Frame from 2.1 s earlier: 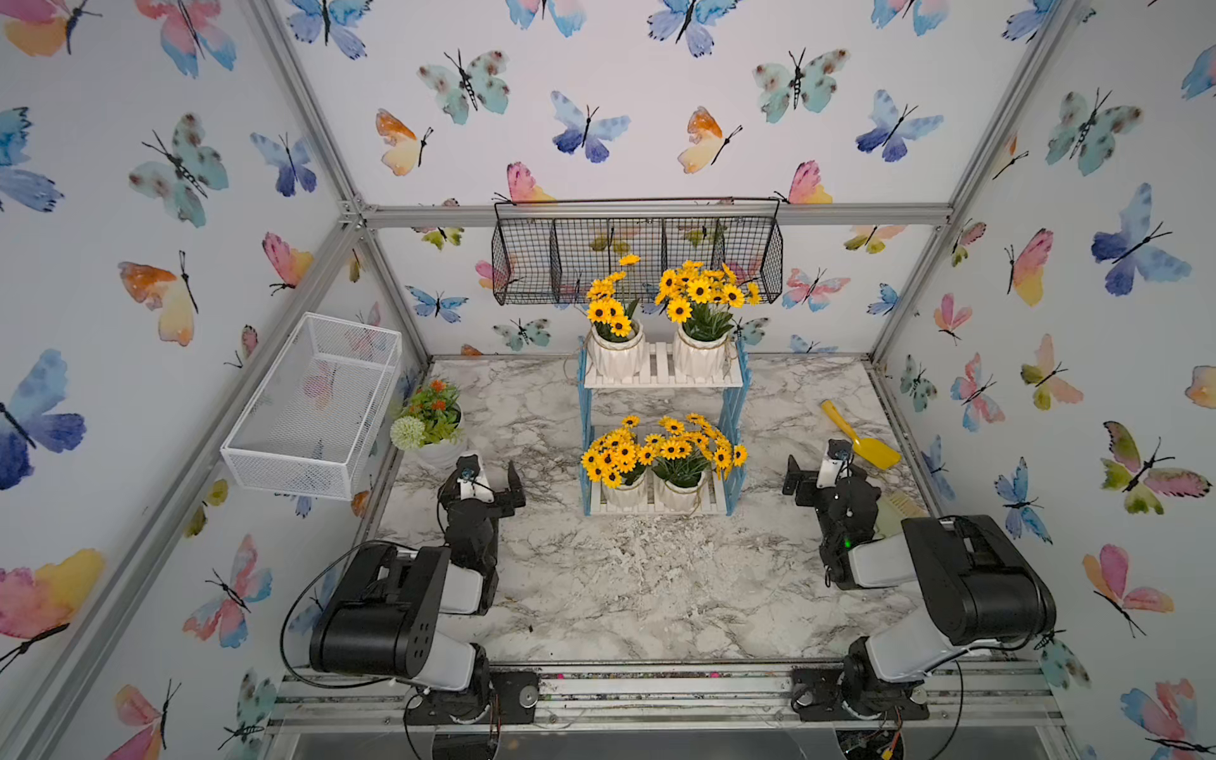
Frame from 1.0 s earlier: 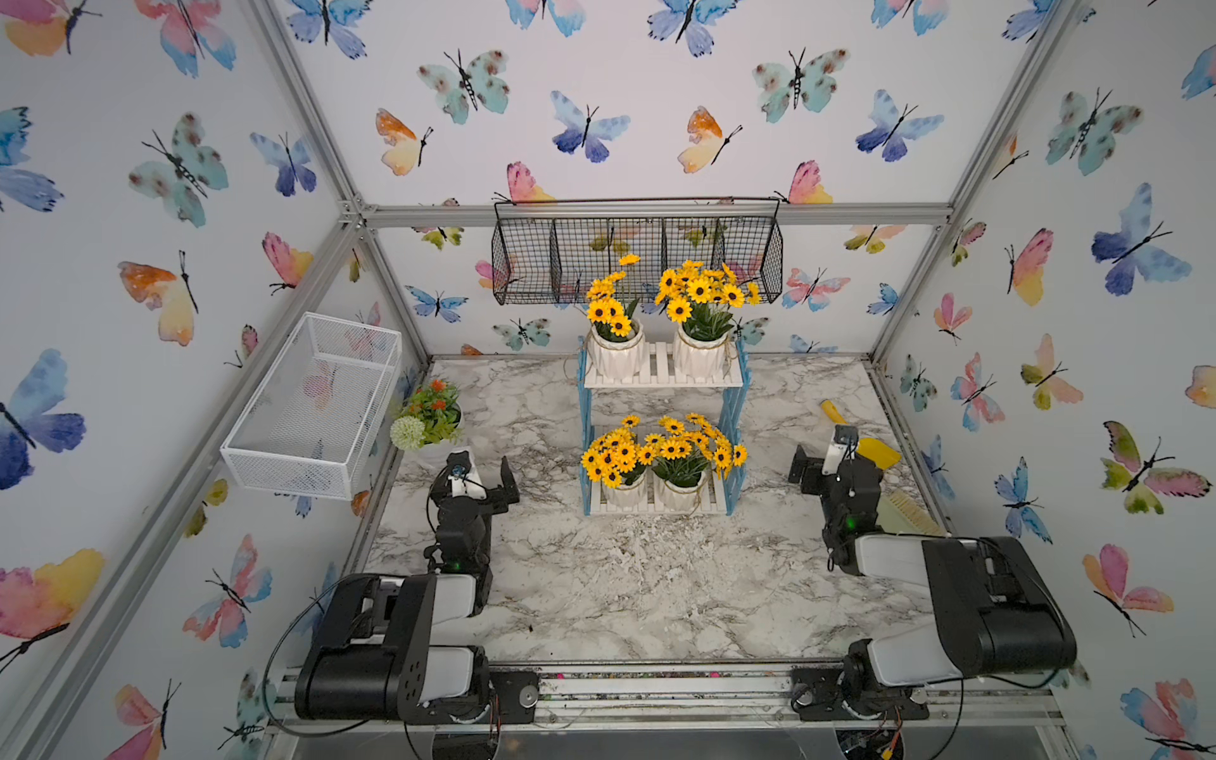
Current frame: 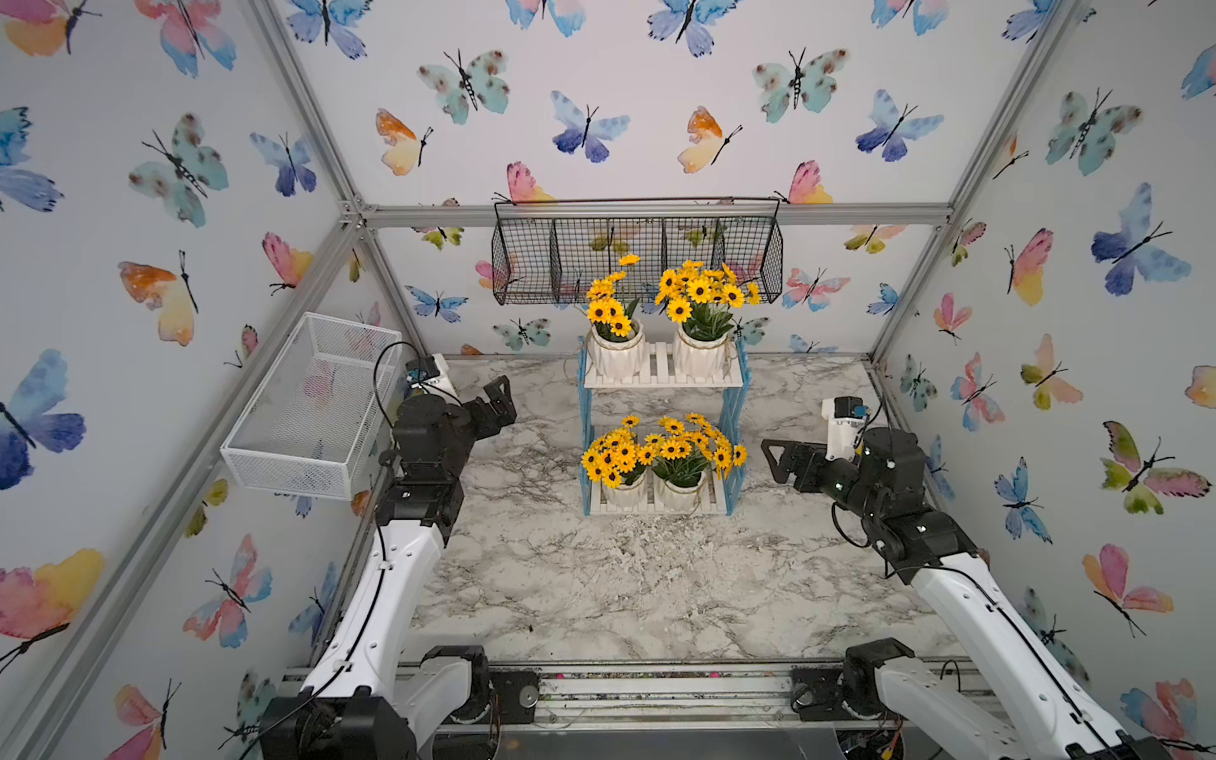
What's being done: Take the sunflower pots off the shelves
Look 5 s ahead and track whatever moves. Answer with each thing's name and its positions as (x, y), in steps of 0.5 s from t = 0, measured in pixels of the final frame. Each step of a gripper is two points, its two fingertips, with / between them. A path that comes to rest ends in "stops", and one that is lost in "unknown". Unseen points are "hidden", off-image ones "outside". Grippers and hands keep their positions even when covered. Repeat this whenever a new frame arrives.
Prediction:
robot's right gripper: (764, 443)/(802, 447) (733, 484)/(768, 485) (735, 478)/(766, 479) (727, 469)/(755, 469) (729, 465)/(749, 466) (733, 465)/(744, 465) (737, 468)/(745, 468) (742, 482)/(749, 483) (747, 491)/(754, 491) (742, 490)/(749, 490) (735, 484)/(742, 485)

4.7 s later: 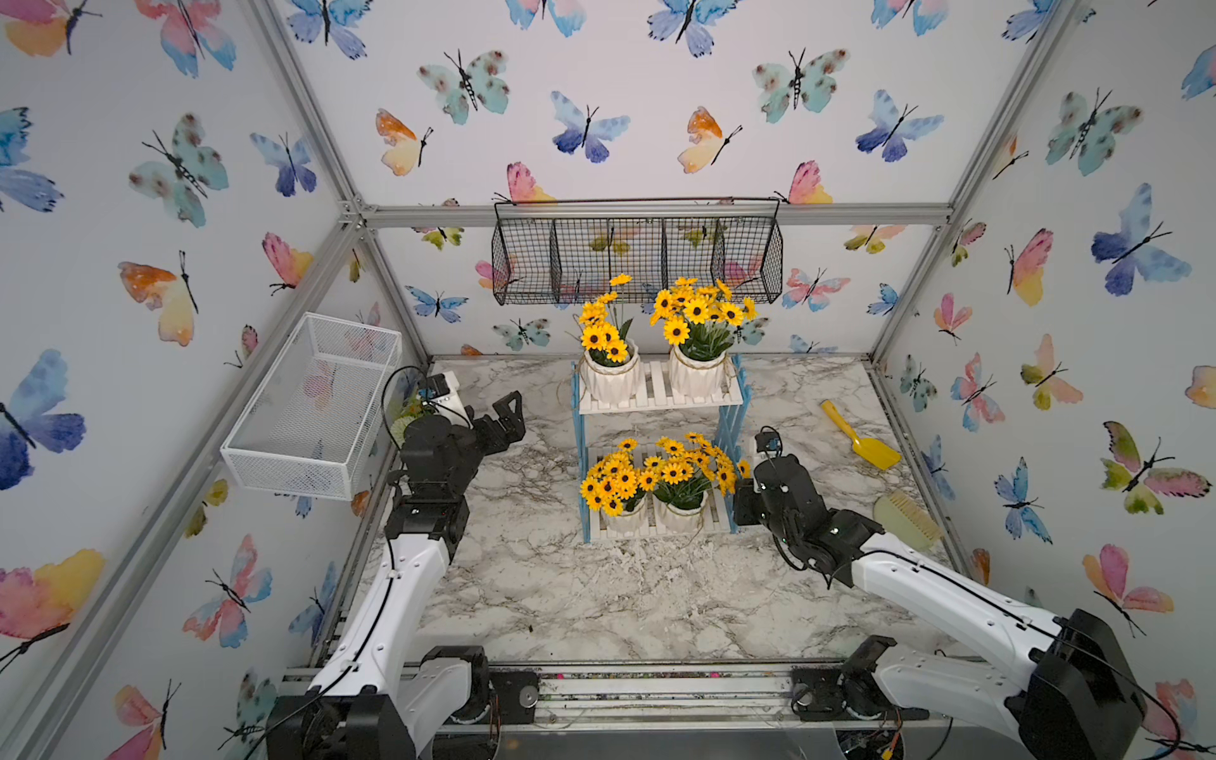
robot's left gripper: (474, 408)/(520, 395) (474, 408)/(520, 395) (474, 407)/(519, 394) (474, 407)/(519, 394) (487, 380)/(533, 378) (488, 347)/(536, 354) (497, 330)/(544, 343) (511, 332)/(546, 351) stops
robot's right gripper: (734, 485)/(741, 485) (739, 486)/(746, 487) (739, 485)/(748, 487) (730, 481)/(771, 487) (713, 453)/(762, 429) (758, 382)/(811, 359) (782, 364)/(817, 340) (766, 399)/(786, 359) (733, 396)/(746, 356) (723, 388)/(735, 353) (708, 387)/(718, 352)

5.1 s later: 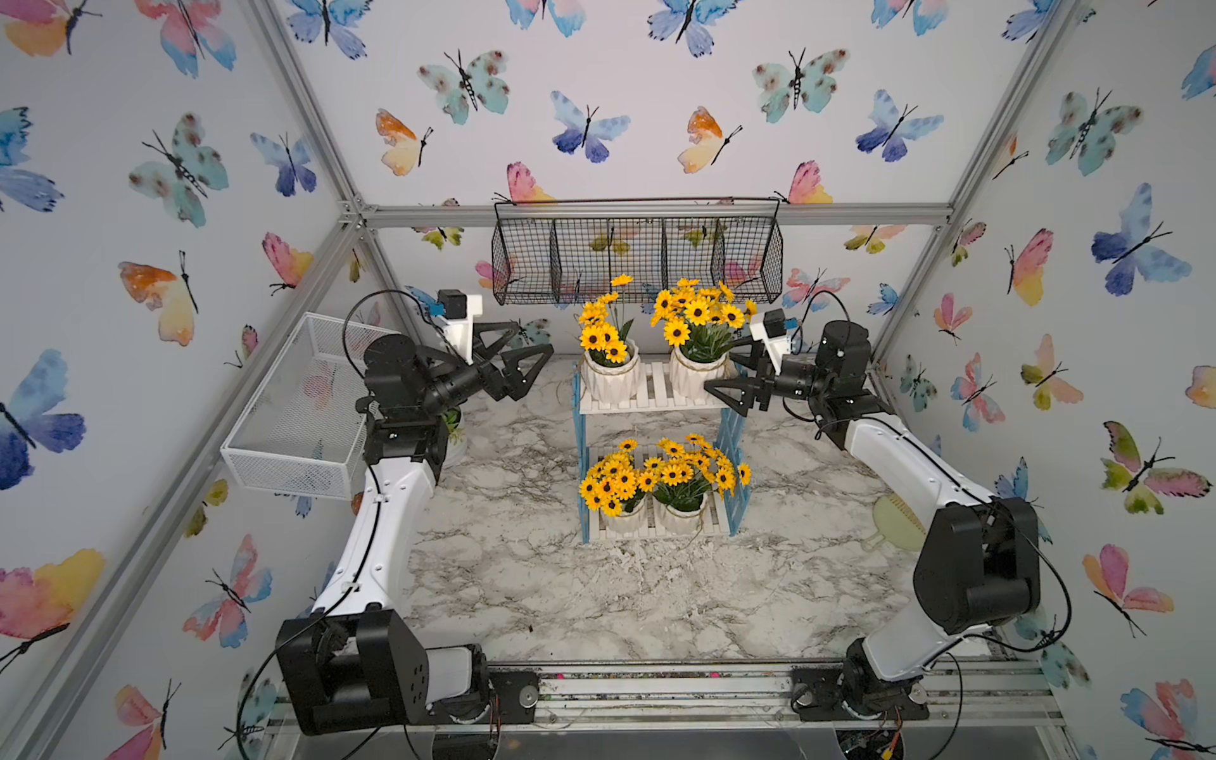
sunflower pot: (699, 338) (698, 338) (693, 338) (690, 337) (690, 336) (690, 336) (692, 336) (694, 338) (697, 341) (686, 373) (670, 438)
robot's right gripper: (705, 386)/(715, 351) (697, 382)/(706, 346) (687, 380)/(697, 344) (683, 380)/(693, 345) (683, 380)/(693, 345) (682, 380)/(693, 346) (684, 381)/(697, 347) (685, 382)/(699, 349) (689, 386)/(703, 349) (681, 420)/(695, 375) (665, 490)/(677, 443)

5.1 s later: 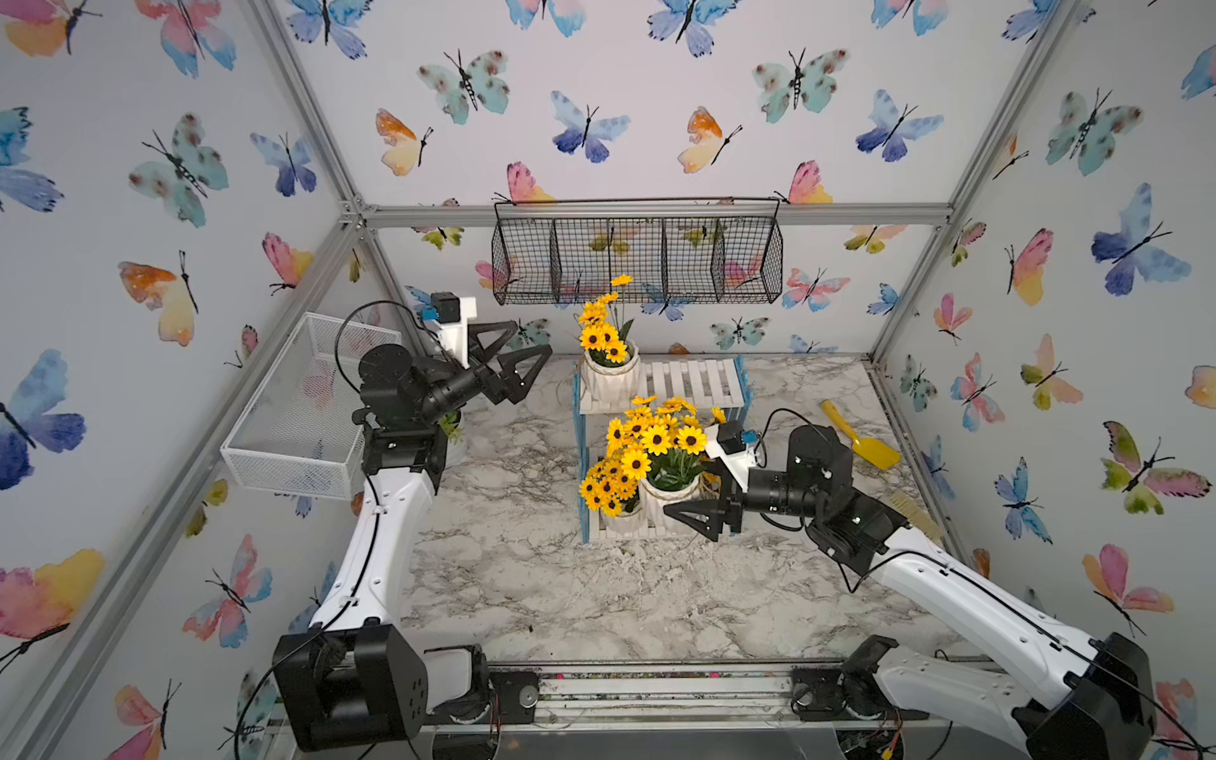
sunflower pot: (665, 458) (667, 495) (658, 528) (644, 551) (629, 557) (600, 550) (577, 547) (559, 546) stops
robot's right gripper: (666, 506)/(677, 459) (668, 543)/(679, 495) (658, 592)/(668, 542) (647, 606)/(656, 555) (634, 607)/(645, 560) (608, 600)/(618, 555) (584, 598)/(591, 554) (569, 596)/(574, 554) stops

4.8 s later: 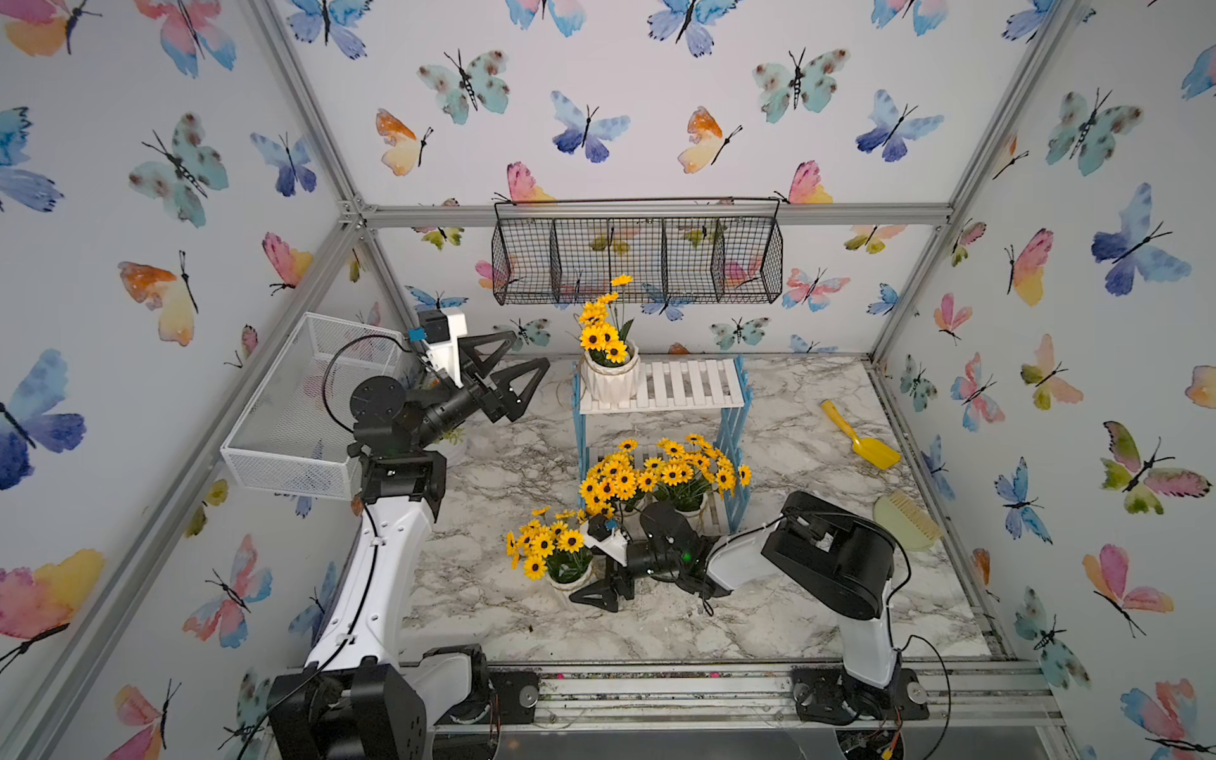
sunflower pot: (559, 549) (560, 553) (568, 558) (563, 562) (561, 564) (565, 564) (570, 565) (575, 566) stops
robot's right gripper: (571, 600)/(575, 556) (570, 602)/(576, 557) (572, 609)/(577, 561) (567, 611)/(573, 562) (564, 614)/(572, 563) (570, 614)/(581, 563) (575, 616)/(587, 564) (577, 616)/(589, 564) (577, 611)/(588, 556) (604, 585)/(620, 523) (681, 449)/(725, 410)

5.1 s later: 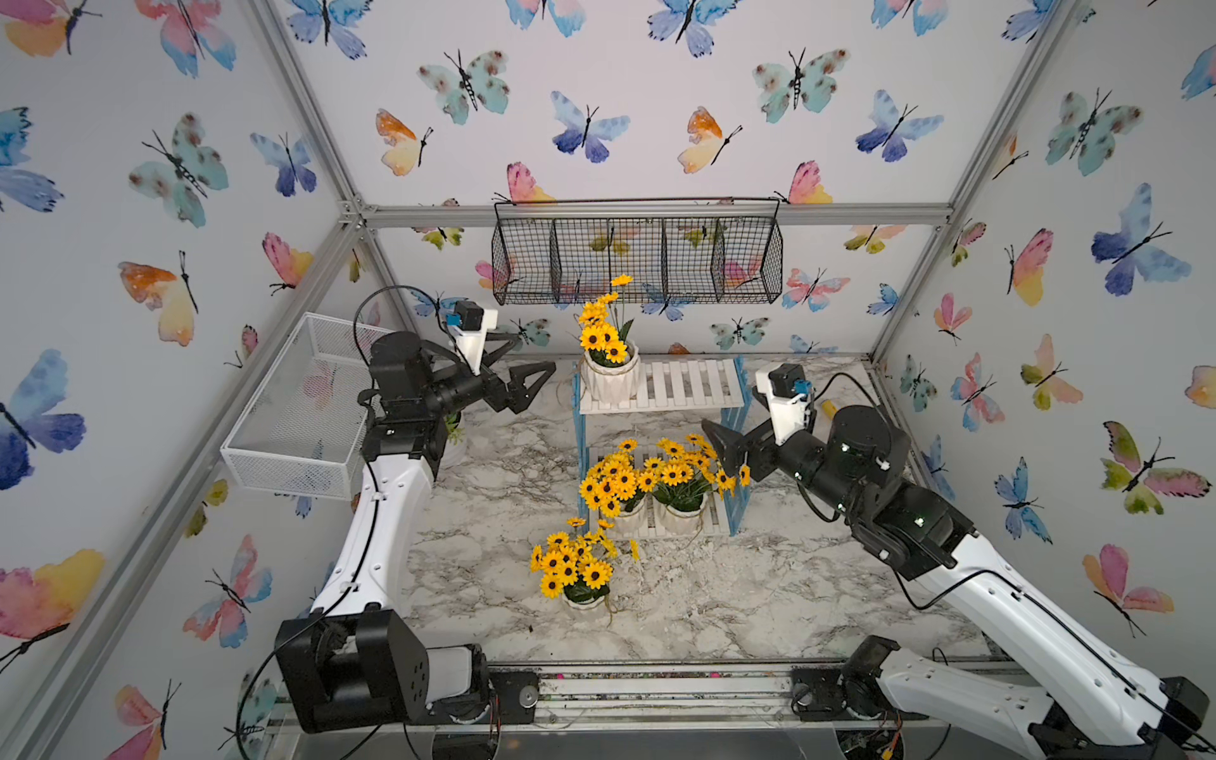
robot's left gripper: (519, 338)/(554, 366) (553, 337)/(583, 371) (568, 341)/(593, 378) (575, 343)/(597, 381) (590, 341)/(609, 380) (599, 340)/(617, 379) (605, 340)/(622, 378) (612, 339)/(627, 377) stops
robot's right gripper: (703, 422)/(752, 391) (765, 368)/(813, 363) (768, 368)/(813, 367) (767, 373)/(810, 372) (764, 374)/(807, 372) (762, 374)/(804, 372) (758, 378)/(800, 376) (756, 381)/(796, 378) stops

